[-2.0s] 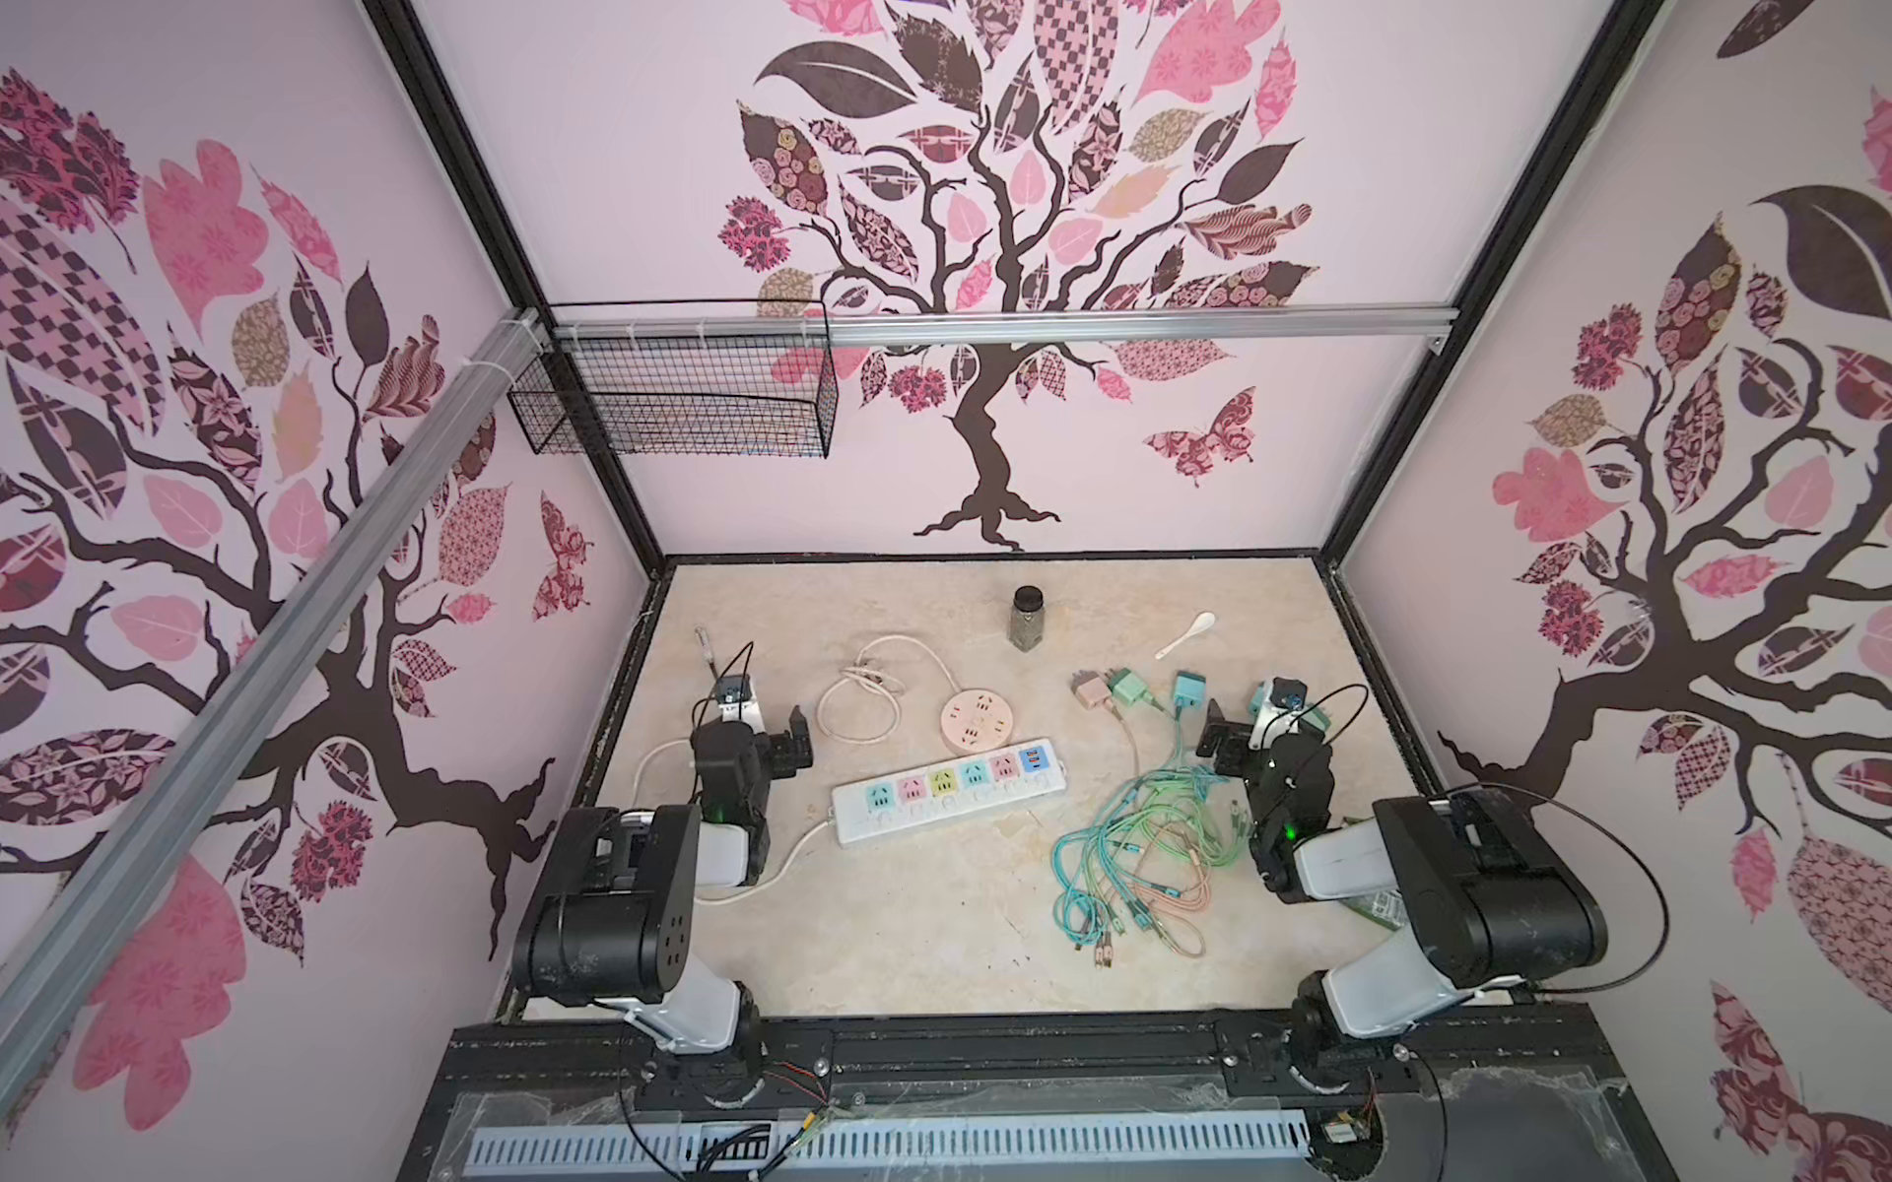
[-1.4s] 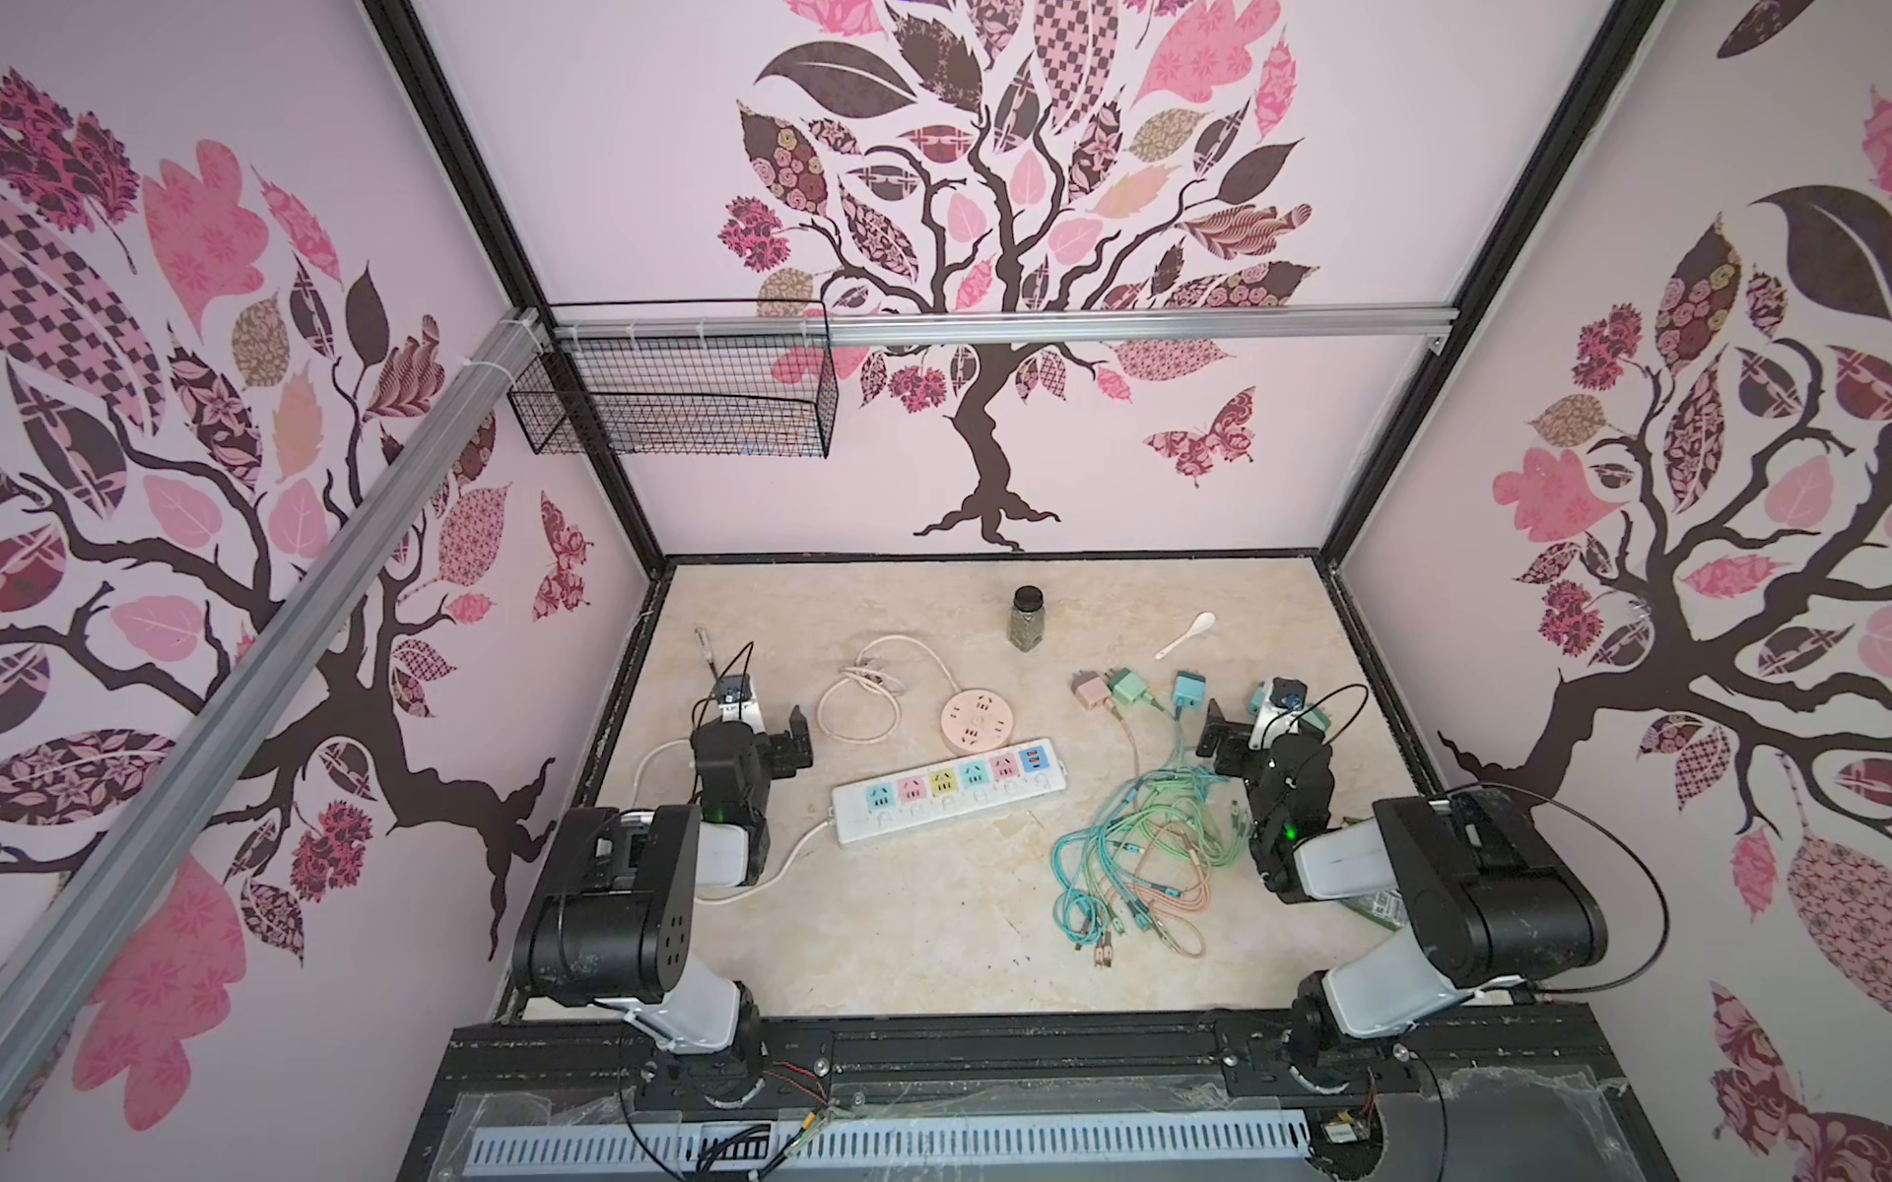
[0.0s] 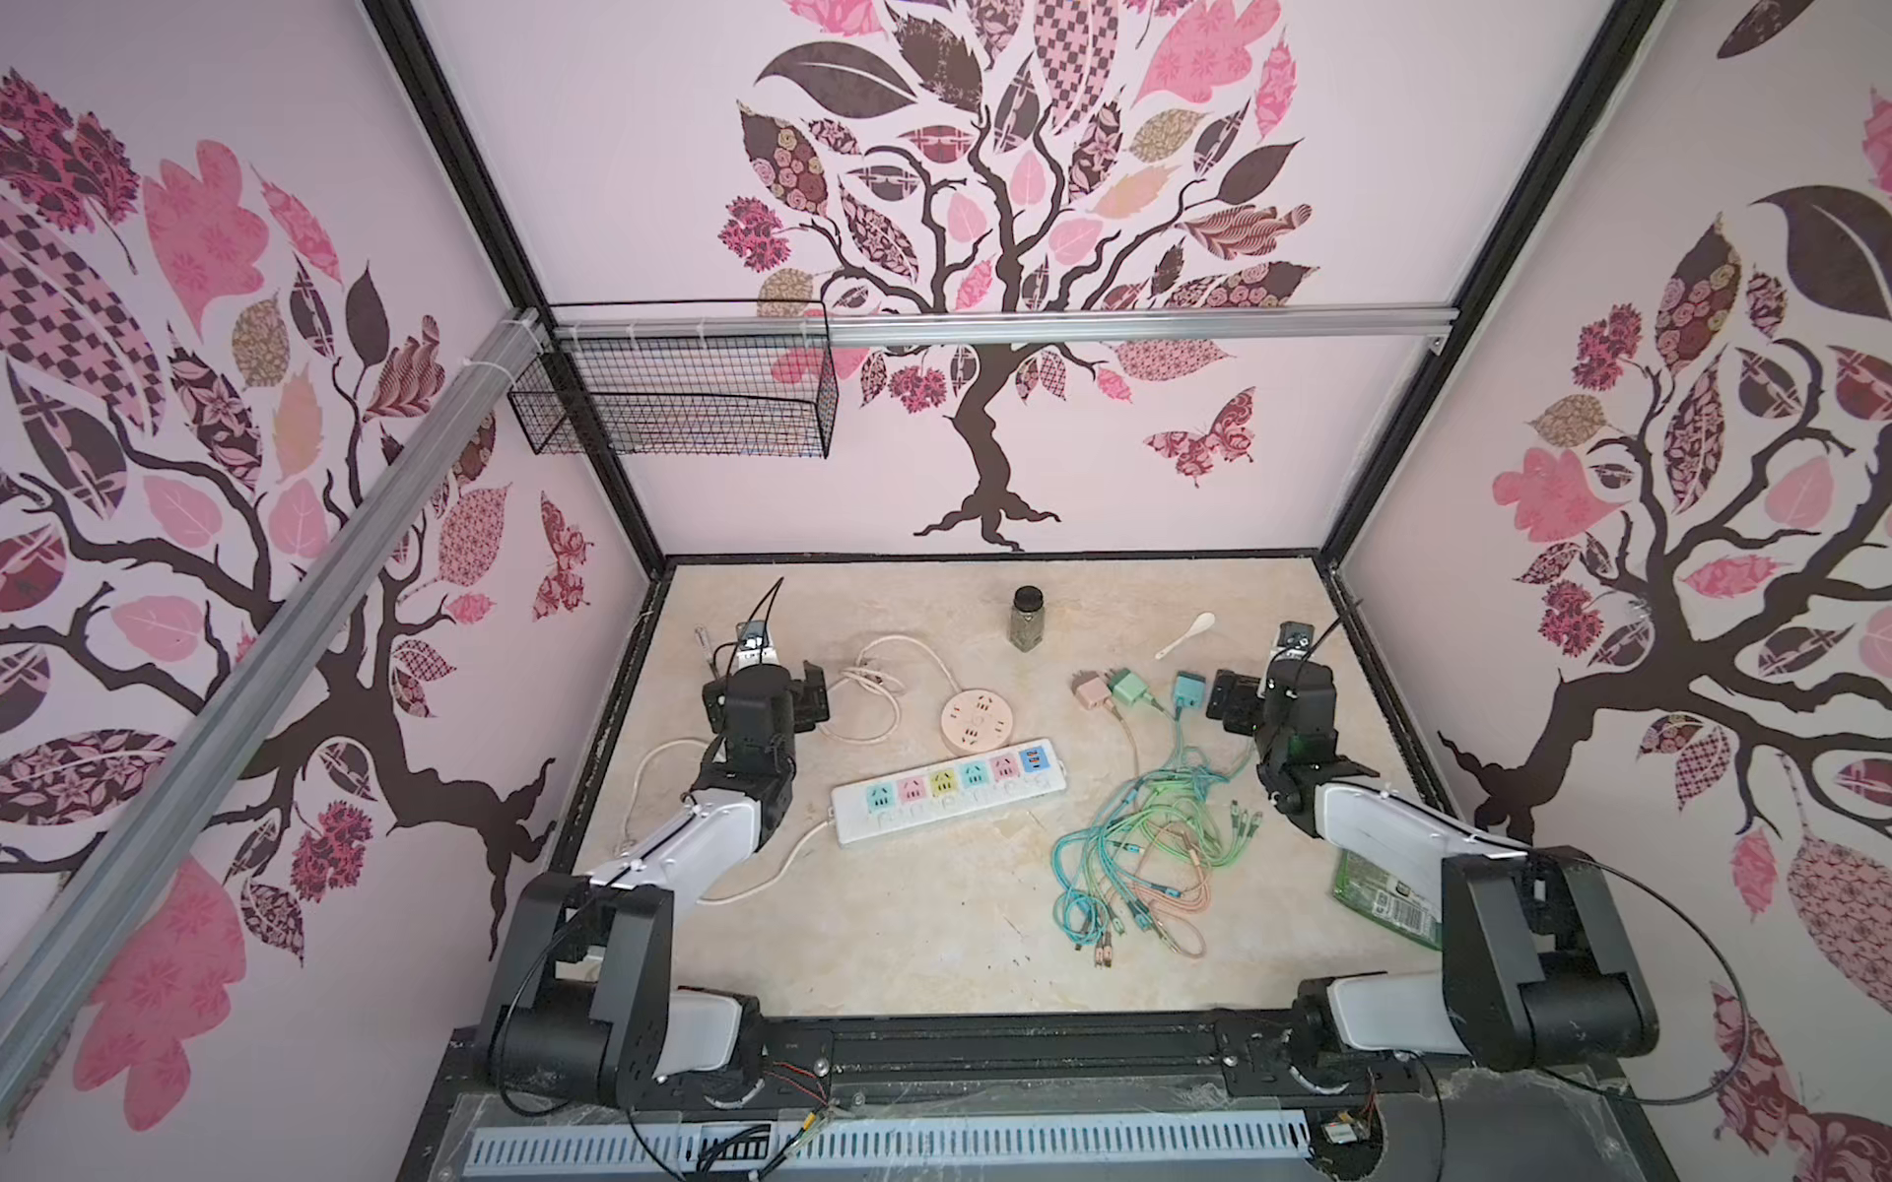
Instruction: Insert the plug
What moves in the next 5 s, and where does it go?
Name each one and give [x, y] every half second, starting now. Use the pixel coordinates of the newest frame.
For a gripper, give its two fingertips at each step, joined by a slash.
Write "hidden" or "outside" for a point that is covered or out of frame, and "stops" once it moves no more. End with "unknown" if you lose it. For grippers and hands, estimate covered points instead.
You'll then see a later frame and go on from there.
teal charger plug: [1188, 689] [1188, 689] [1188, 689] [1188, 689] [1188, 689] [1188, 689] [1188, 689] [1188, 689] [1186, 674] [1171, 629] [1067, 624]
robot's left gripper: [730, 676]/[803, 664] [746, 633]/[820, 618] [776, 673]/[849, 666] [781, 688]/[854, 687] [778, 688]/[851, 687] [771, 688]/[847, 687] [769, 690]/[844, 688] [765, 694]/[842, 691] [772, 696]/[847, 694] [798, 694]/[867, 693] [886, 672]/[928, 678]
robot's right gripper: [1226, 672]/[1297, 686] [1258, 679]/[1313, 700] [1248, 661]/[1294, 677] [1220, 664]/[1263, 677] [1197, 655]/[1236, 667] [1172, 673]/[1209, 683] [1173, 690]/[1206, 698] [1176, 690]/[1202, 696] [1172, 673]/[1198, 679] [1161, 630]/[1187, 633] [1061, 637]/[1085, 627]

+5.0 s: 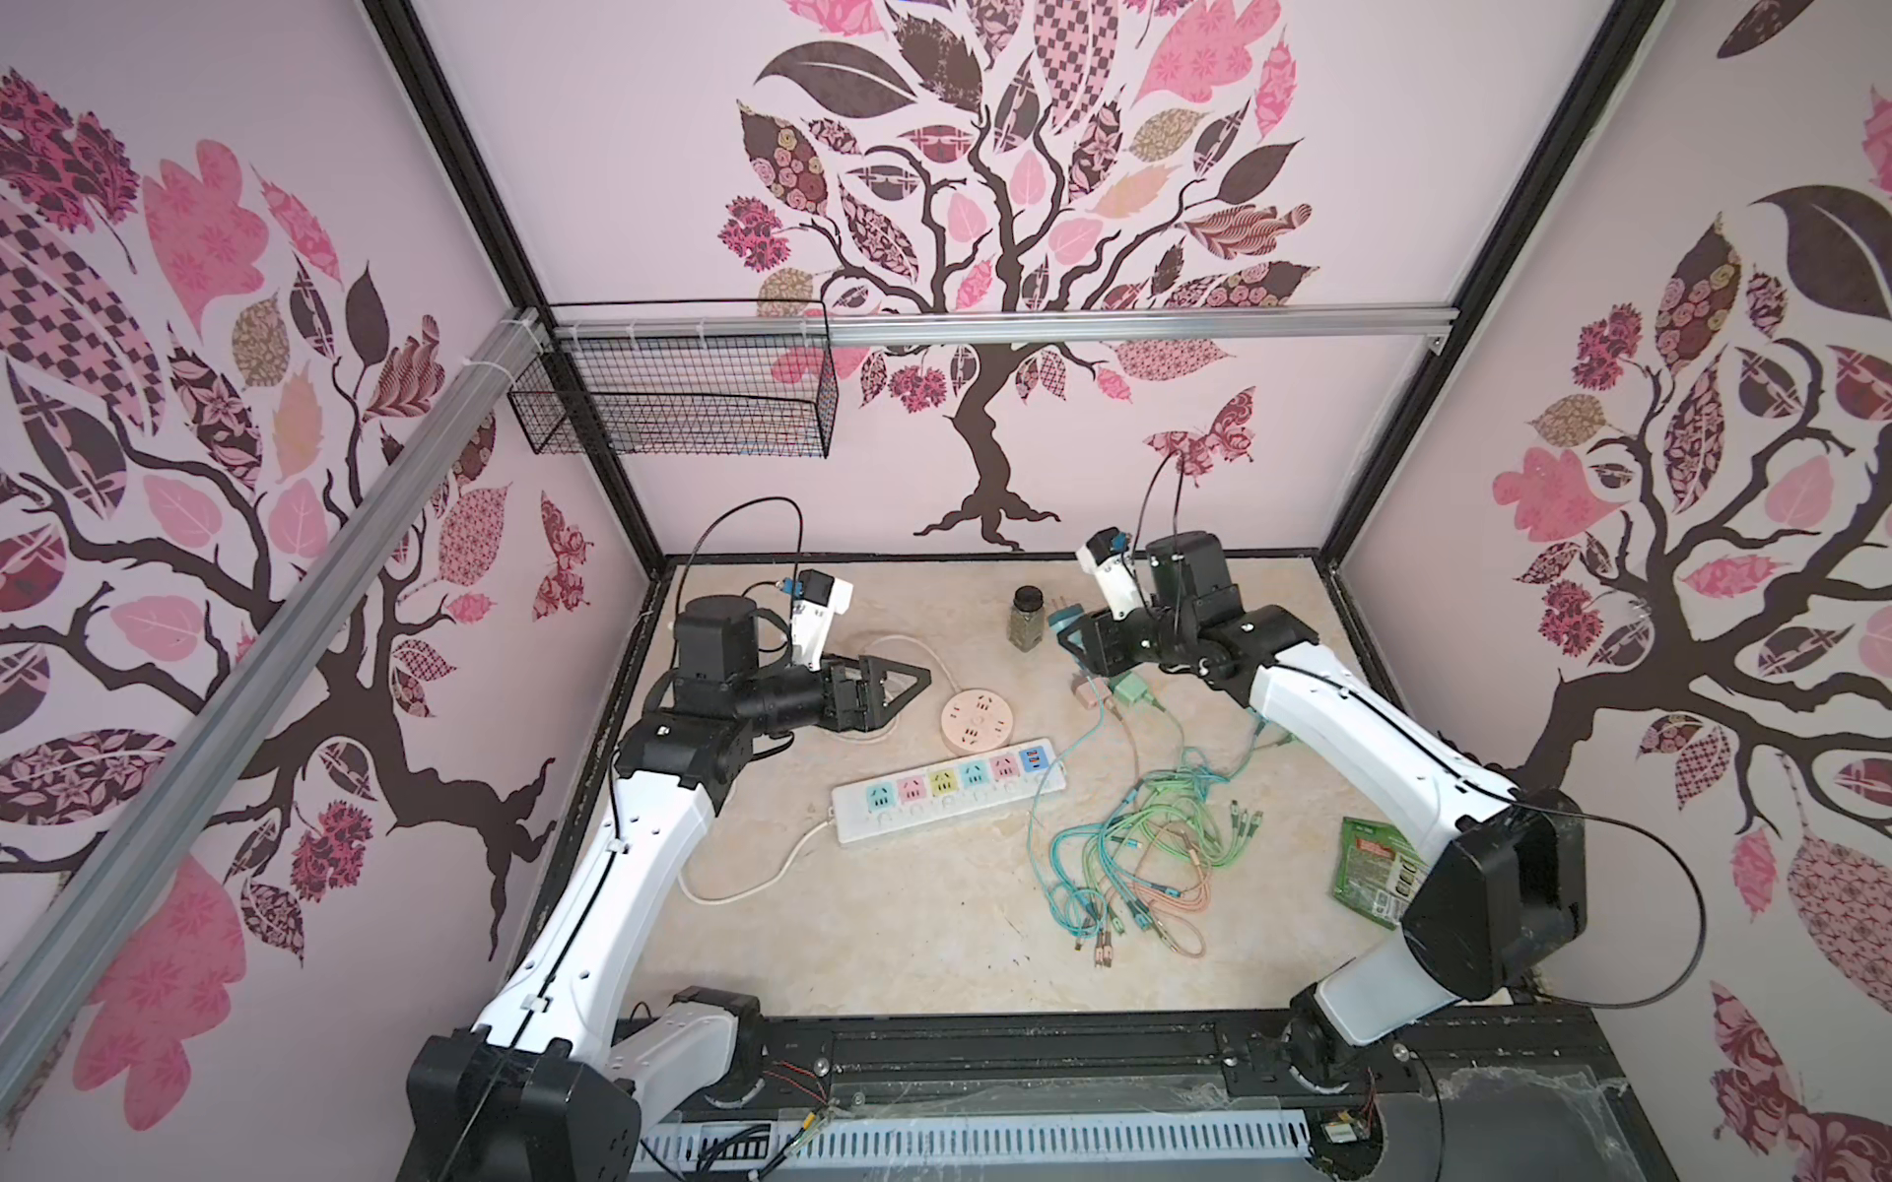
teal charger plug: [1067, 624] [1023, 667] [1018, 686] [1014, 701] [1013, 704] [1010, 706] [1011, 684] [1016, 647] [1023, 617] [1038, 615] [1043, 616]
robot's left gripper: [886, 672]/[928, 678] [922, 690]/[942, 696] [951, 700]/[977, 697] [976, 710]/[1000, 705] [981, 703]/[1000, 698] [986, 706]/[996, 702] [988, 700]/[997, 697] [987, 649]/[996, 647] [1011, 618]/[1017, 618] [1020, 614]/[1024, 617] [1041, 623]/[1045, 629]
robot's right gripper: [1061, 637]/[1085, 627] [1011, 692]/[1031, 673] [1005, 710]/[1022, 685] [1000, 720]/[1015, 693] [996, 726]/[1009, 699] [993, 728]/[1007, 700] [1008, 716]/[1034, 679] [1040, 713]/[1047, 698] [1038, 677]/[1036, 663] [1052, 644]/[1048, 636] [1060, 629]/[1057, 623]

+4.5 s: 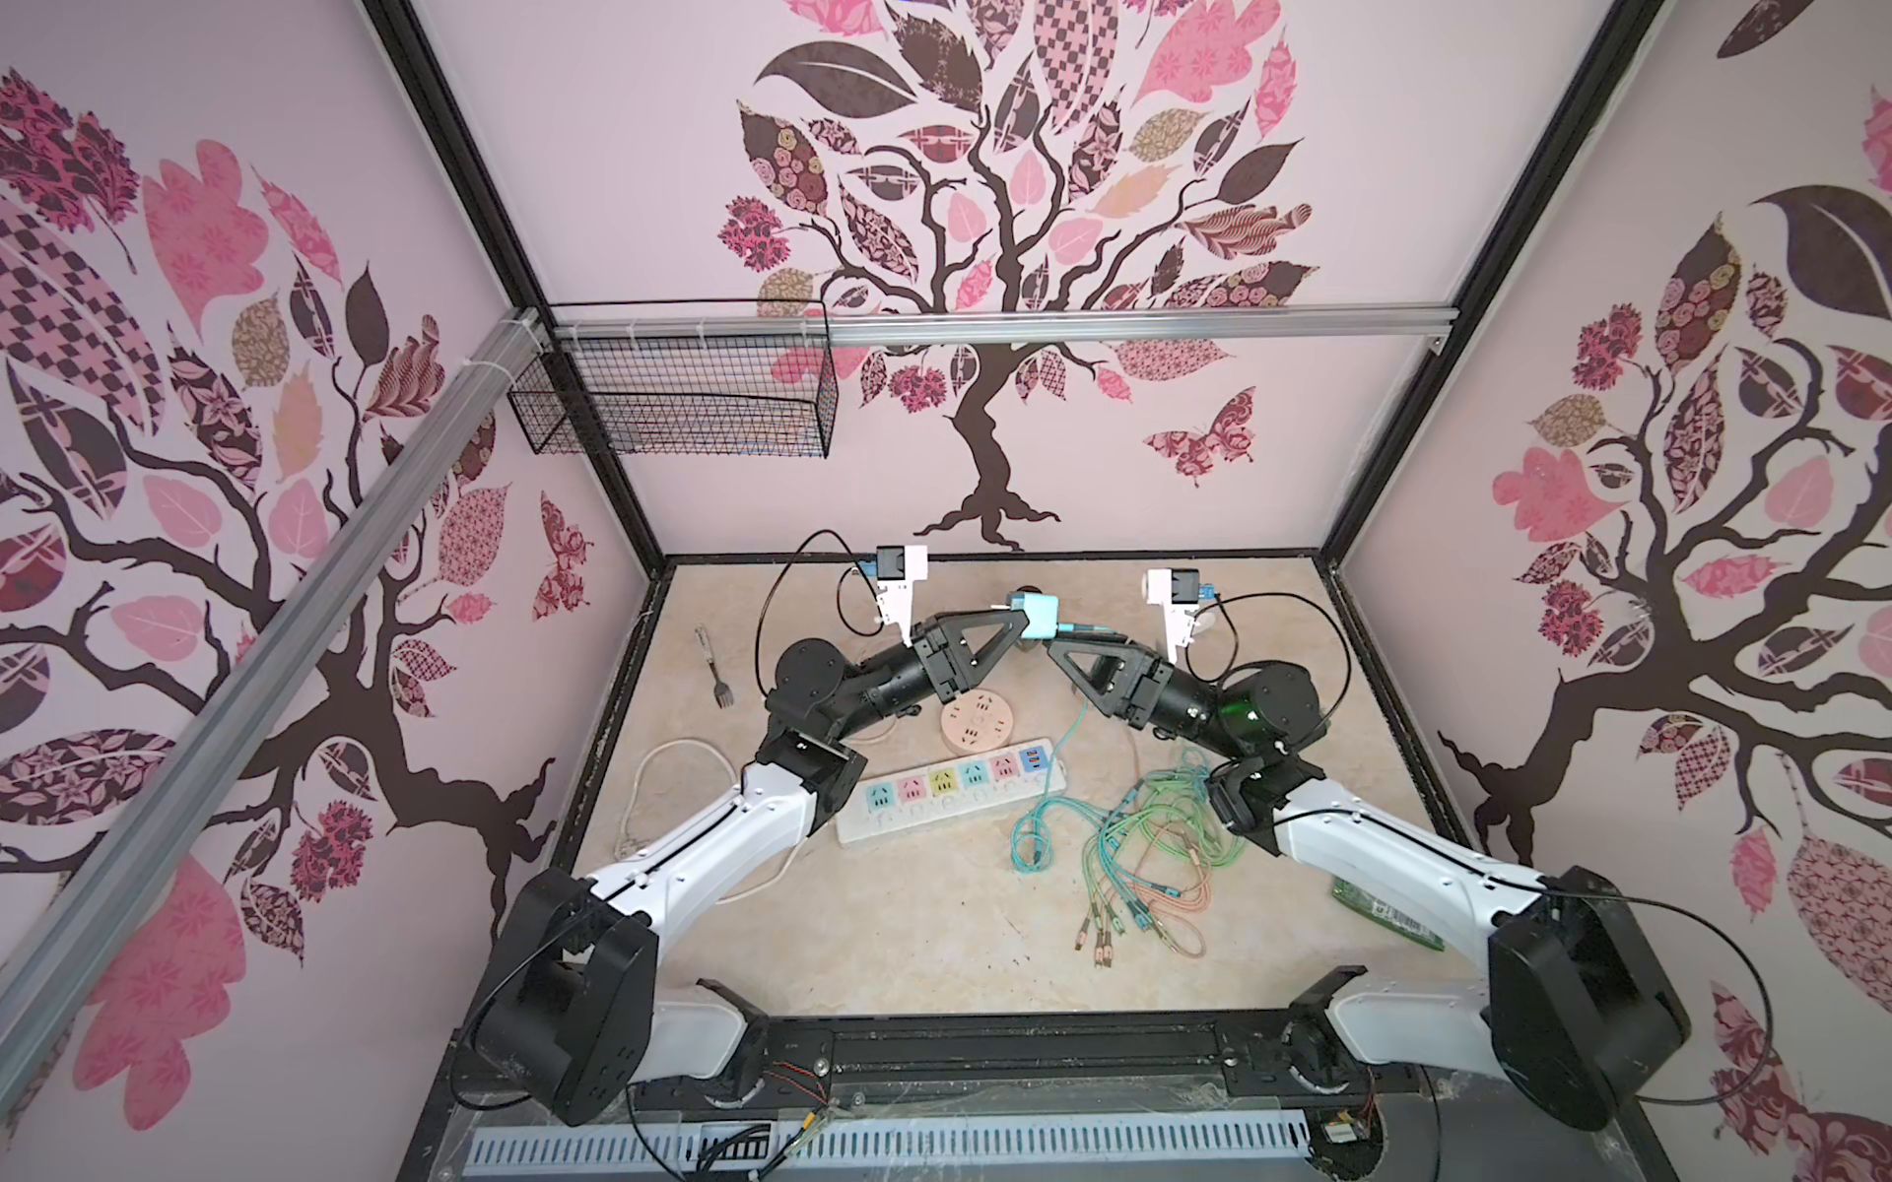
teal charger plug: [1038, 615] [1043, 616] [1049, 617] [1055, 618] [1048, 610] [1072, 537] [1081, 451] [1044, 428] [1006, 459] [998, 550] [1003, 626]
robot's left gripper: [1020, 614]/[1024, 617] [1041, 623]/[1045, 629] [1038, 622]/[1043, 629] [1036, 623]/[1043, 631] [990, 632]/[1021, 657] [905, 666]/[950, 673] [876, 692]/[927, 691] [863, 712]/[916, 709] [860, 713]/[912, 708] [880, 725]/[925, 718] [905, 740]/[933, 735]
robot's right gripper: [1052, 644]/[1048, 636] [1060, 629]/[1057, 623] [1057, 628]/[1055, 623] [1054, 629]/[1052, 623] [1051, 617]/[1055, 614] [1083, 544]/[1095, 537] [1092, 429]/[1108, 419] [1054, 397]/[1070, 388] [1004, 447]/[1017, 440] [989, 574]/[1001, 566] [1000, 629]/[1012, 621]

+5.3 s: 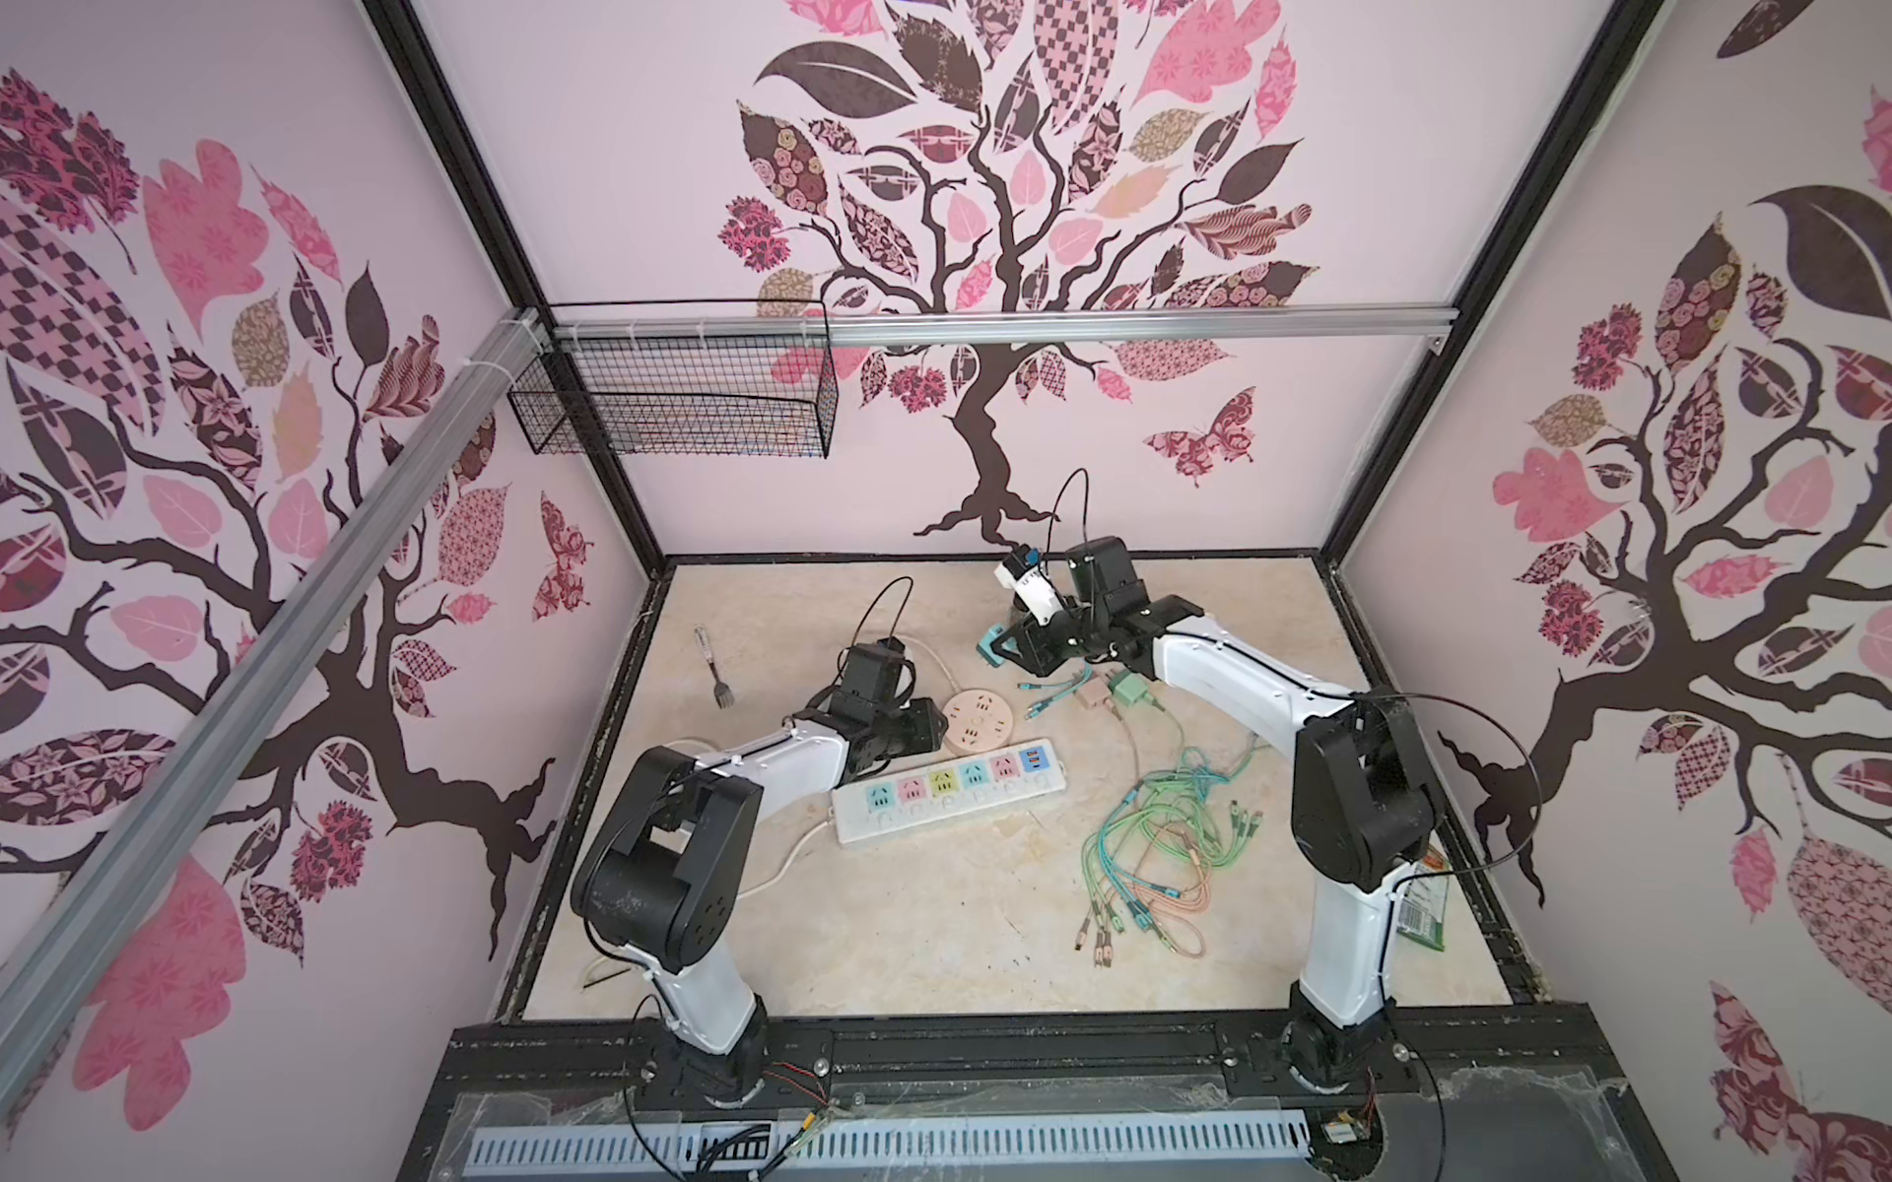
teal charger plug: [999, 644] [1004, 664] [1001, 677] [997, 686] [993, 691] stops
robot's right gripper: [994, 646]/[1006, 637] [1000, 665]/[1012, 656] [999, 678]/[1010, 667] [995, 686]/[1005, 675] [990, 697]/[999, 686] stops

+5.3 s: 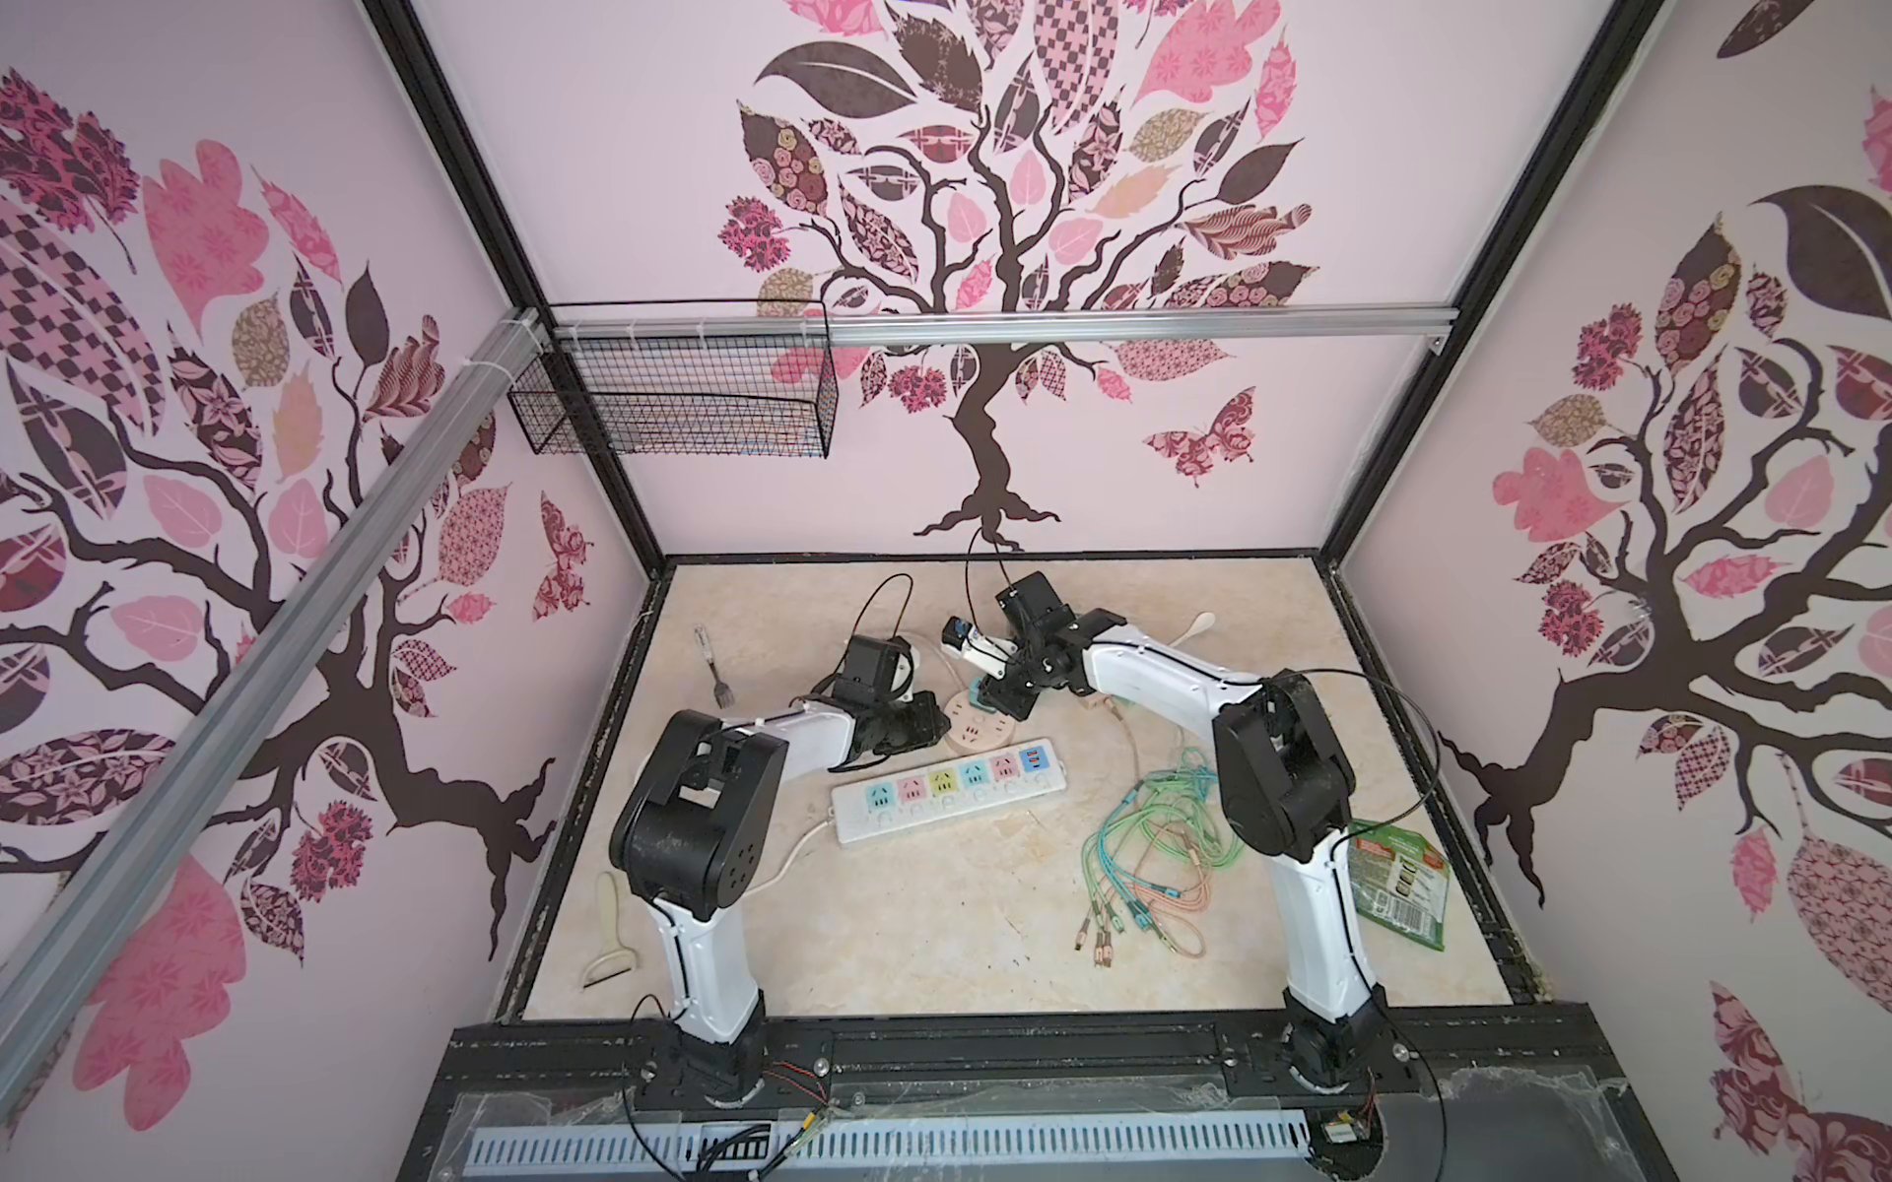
robot's left gripper: [937, 725]/[946, 723] [930, 725]/[938, 723] [918, 713]/[926, 710] [885, 688]/[900, 684] [836, 678]/[862, 668] stops
robot's right gripper: [985, 700]/[992, 686] [984, 701]/[992, 686] [985, 704]/[993, 689] [986, 707]/[994, 693] [987, 707]/[995, 694] [989, 708]/[997, 694] [989, 706]/[997, 693] [989, 702]/[998, 689] [1017, 726]/[1033, 706] [1024, 752]/[1044, 728] [1018, 747]/[1041, 719]

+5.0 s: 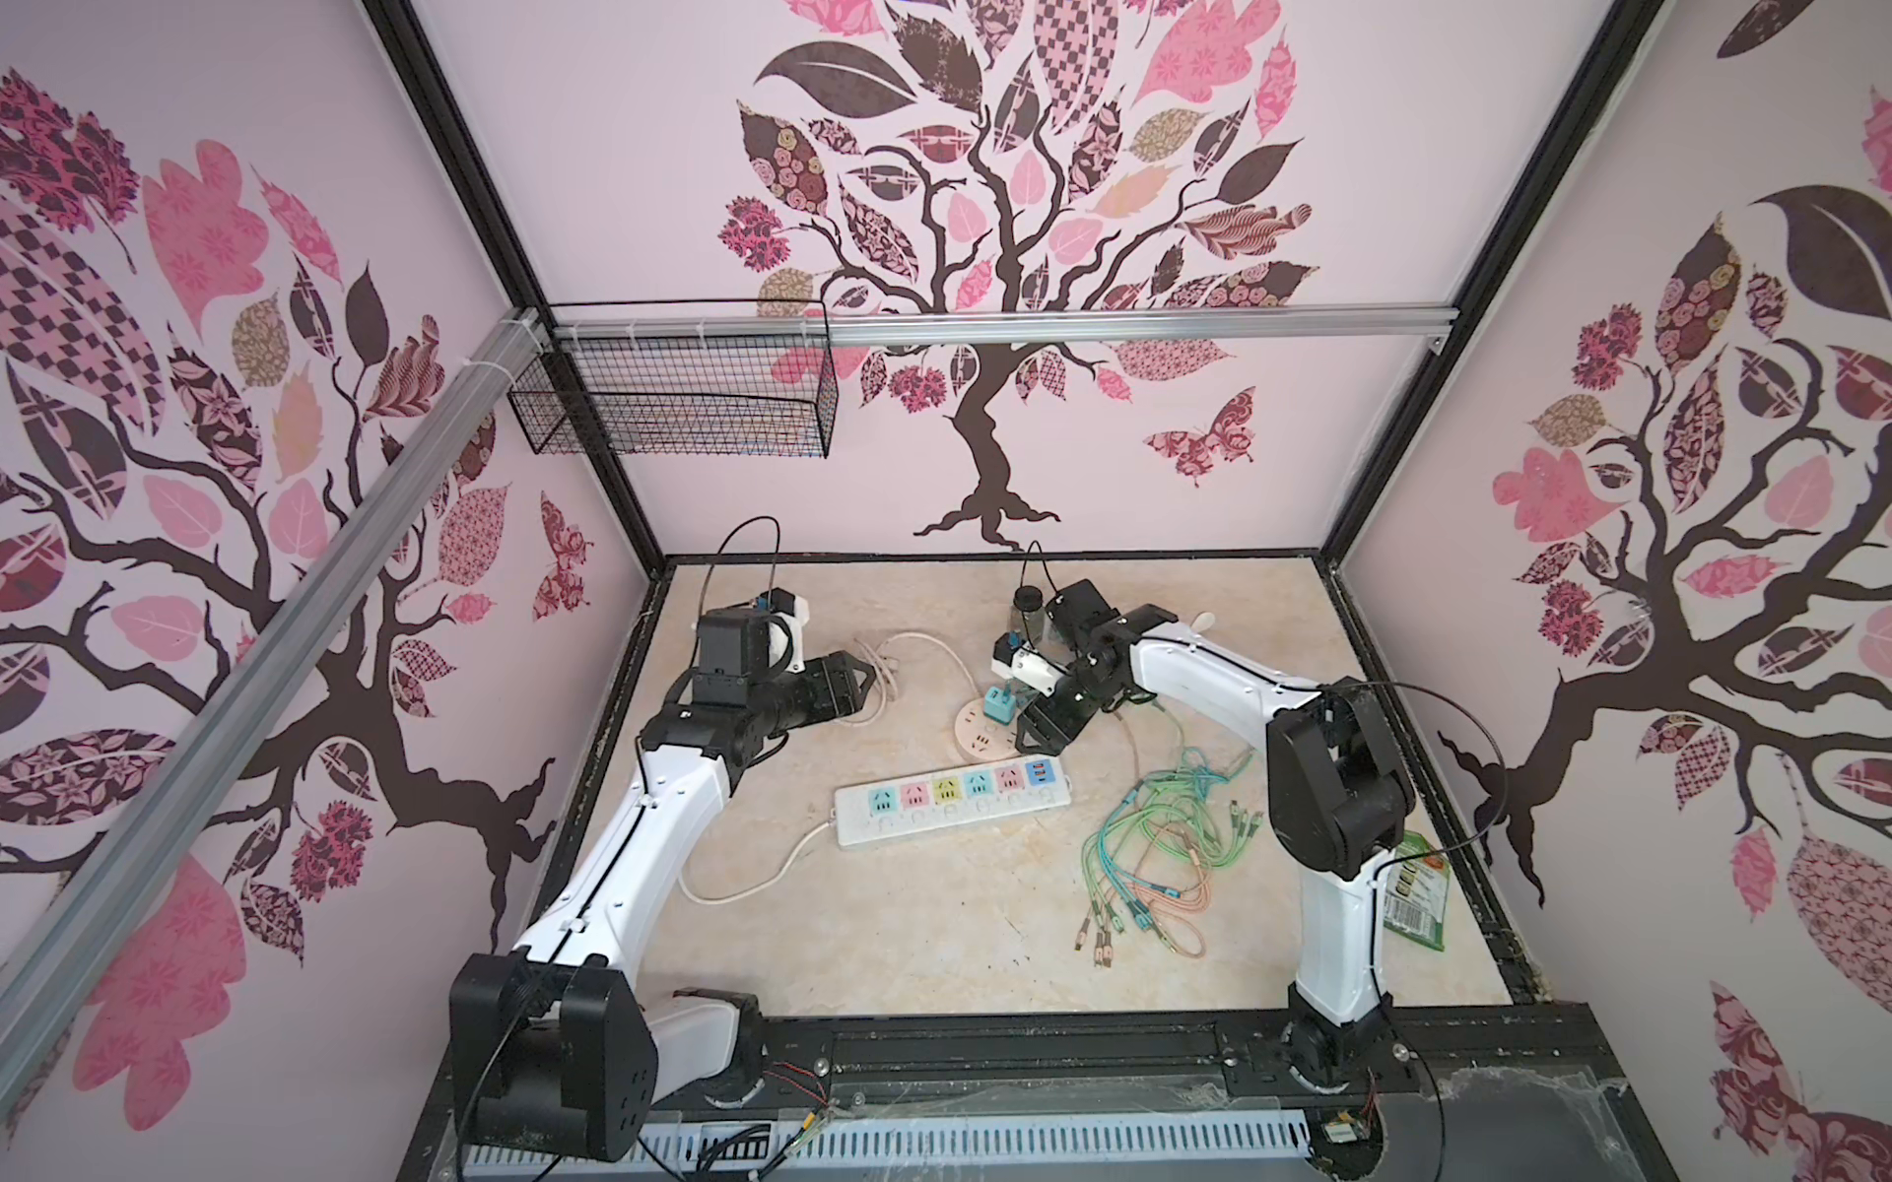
robot's right gripper: [1019, 749]/[1043, 721] [1020, 748]/[1042, 722] [1088, 704]/[1123, 690] [1180, 670]/[1228, 676] [1238, 677]/[1284, 692] [1267, 688]/[1304, 706] [1291, 714]/[1326, 737] [1295, 701]/[1328, 723] [1285, 707]/[1316, 728] [1284, 711]/[1313, 730] [1290, 688]/[1316, 705]

